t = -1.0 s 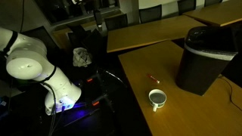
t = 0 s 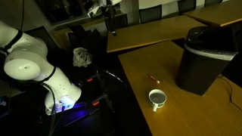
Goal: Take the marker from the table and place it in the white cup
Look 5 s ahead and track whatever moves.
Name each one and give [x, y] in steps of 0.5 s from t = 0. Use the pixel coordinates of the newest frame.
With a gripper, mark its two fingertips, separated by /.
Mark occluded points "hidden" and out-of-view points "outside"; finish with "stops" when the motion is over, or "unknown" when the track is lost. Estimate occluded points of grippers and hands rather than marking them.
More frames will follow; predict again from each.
red and white marker: [154, 78] [154, 78] [154, 78] [154, 78] [154, 78] [154, 78] [154, 78] [154, 78] [155, 77] [162, 73] [166, 80]
gripper: [116, 36]/[116, 29] [135, 51]/[138, 43] [143, 60]/[149, 54] [143, 61]/[150, 54] [150, 69]/[158, 64] [152, 76]/[159, 71] [151, 80]/[157, 75] [152, 80]/[157, 76] [155, 79]/[156, 78] [163, 72]/[165, 71] [167, 82]/[169, 81]

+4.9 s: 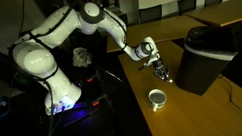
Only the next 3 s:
red and white marker: [167, 80] [162, 81] [159, 87] [157, 93] [156, 97] [156, 100] [155, 102]
gripper: [166, 81]/[168, 80] [163, 83]/[165, 82] [154, 87]/[157, 87] [155, 96]/[157, 96] [154, 93]/[161, 91] [154, 81]/[166, 78] [151, 69]/[162, 66]

